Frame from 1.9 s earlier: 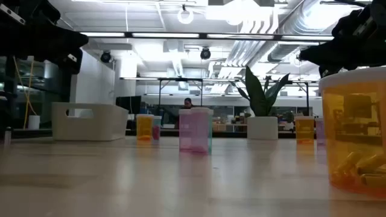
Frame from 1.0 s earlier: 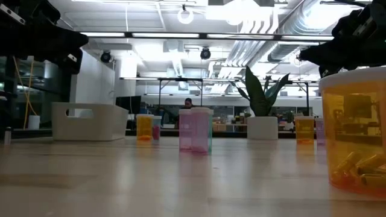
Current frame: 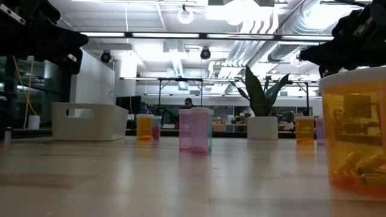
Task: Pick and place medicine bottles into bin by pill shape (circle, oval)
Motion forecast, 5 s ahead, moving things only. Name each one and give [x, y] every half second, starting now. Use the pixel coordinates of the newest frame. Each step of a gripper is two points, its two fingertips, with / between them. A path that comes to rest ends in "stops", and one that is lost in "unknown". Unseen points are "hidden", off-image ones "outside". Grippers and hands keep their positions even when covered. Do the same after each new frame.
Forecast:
robot's left gripper: [90, 41]/[89, 41] [90, 41]/[89, 41] [90, 41]/[89, 41] [90, 41]/[89, 41] [90, 41]/[89, 41] outside outside outside outside outside outside

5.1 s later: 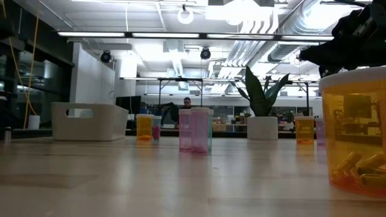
amber pill bottle with white cap: hidden hidden hidden hidden hidden [10, 69] [84, 81] hidden hidden hidden hidden
robot's left gripper: outside outside outside outside outside [33, 64]/[5, 58] [107, 59]/[105, 58] [109, 102]/[110, 101] [110, 113]/[110, 113] [114, 114]/[114, 115] [115, 112]/[115, 113]

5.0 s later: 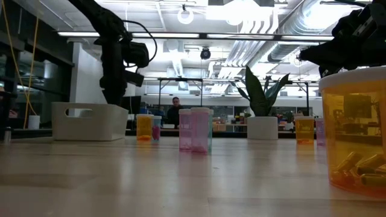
robot's left gripper: [115, 112]/[115, 113] [133, 75]/[137, 73] [144, 7]/outside outside stops
robot's right gripper: [300, 56]/[300, 56] [300, 56]/[300, 56] [300, 56]/[300, 56] [300, 56]/[300, 56] outside outside [289, 57]/[290, 58] [316, 102]/[328, 104] [314, 120]/[326, 119] [315, 126]/[325, 125] [318, 123]/[324, 122]

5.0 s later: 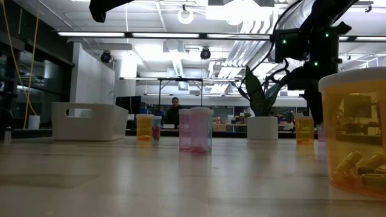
purple pill bottle with white cap: [323, 128] [276, 62] [265, 11] hidden hidden hidden hidden hidden hidden hidden hidden
robot's left gripper: outside outside outside outside outside outside outside outside outside outside [143, 38]/[150, 25]
robot's right gripper: [318, 123]/[324, 122] [276, 58]/[278, 62] [260, 10]/[260, 18] outside outside outside outside outside/[346, 25] [235, 24]/[238, 44] [228, 13]/[228, 31] [227, 10]/[227, 28]

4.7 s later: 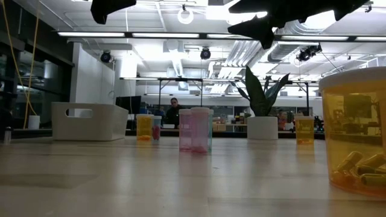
amber pill bottle with white cap: [144, 127] [144, 127] [144, 127] [144, 127] [144, 114] [143, 79] [120, 78] [101, 102] hidden hidden hidden
robot's left gripper: [136, 2]/outside [145, 66]/[149, 61] [148, 103]/[146, 104] [147, 119]/[144, 120] [147, 119]/[145, 119] [158, 82]/[157, 82] [116, 64]/[115, 62] [109, 99]/[108, 101] [108, 115]/[106, 117] [112, 112]/[110, 114] [120, 87]/[120, 86]

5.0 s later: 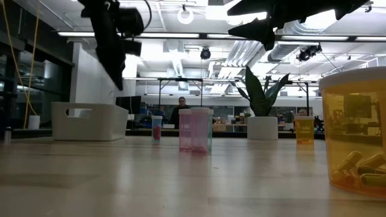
robot's left gripper: [120, 87]/[120, 86] [150, 9]/outside [149, 9]/outside stops
robot's right gripper: [226, 15]/[228, 33] [226, 15]/[228, 33] [225, 12]/[227, 29] [241, 53]/[251, 62] [288, 100]/[303, 100] [292, 112]/[308, 112] [293, 111]/[308, 110] [292, 111]/[310, 111] [292, 111]/[314, 111] [295, 121]/[318, 120] [292, 126]/[313, 125]

